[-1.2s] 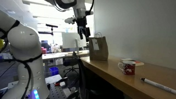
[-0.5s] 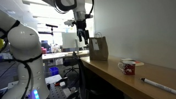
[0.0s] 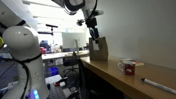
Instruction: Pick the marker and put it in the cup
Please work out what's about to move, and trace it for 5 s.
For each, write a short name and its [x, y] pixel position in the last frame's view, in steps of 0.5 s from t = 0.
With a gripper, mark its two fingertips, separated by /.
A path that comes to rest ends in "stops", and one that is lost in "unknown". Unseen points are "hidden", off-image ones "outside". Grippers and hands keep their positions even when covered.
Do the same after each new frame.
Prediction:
white marker with black tip: [160, 86] [160, 86] [160, 86] [160, 86] [160, 86] [160, 86] [160, 86] [155, 76] [150, 67] [144, 57] [123, 51]
gripper: [98, 43]/[94, 40] [121, 49]/[119, 46] [134, 62]/[134, 58] [137, 71]/[140, 66] [143, 78]/[148, 72] [145, 81]/[149, 76] [147, 82]/[149, 79] [147, 82]/[148, 80] [146, 73]/[147, 71] [135, 55]/[136, 54] [118, 50]/[119, 49]

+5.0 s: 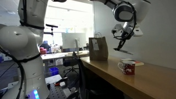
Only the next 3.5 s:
white marker with black tip: [123, 51] [123, 54] [123, 56] [125, 57] [126, 62] [126, 64] stops
gripper: [118, 50]/[119, 49] [114, 54]/[114, 53] [118, 54]/[119, 53] [120, 55]/[121, 53] [119, 55]/[121, 53] [124, 53]/[126, 48] [124, 49]/[122, 44] [125, 45]/[119, 44]

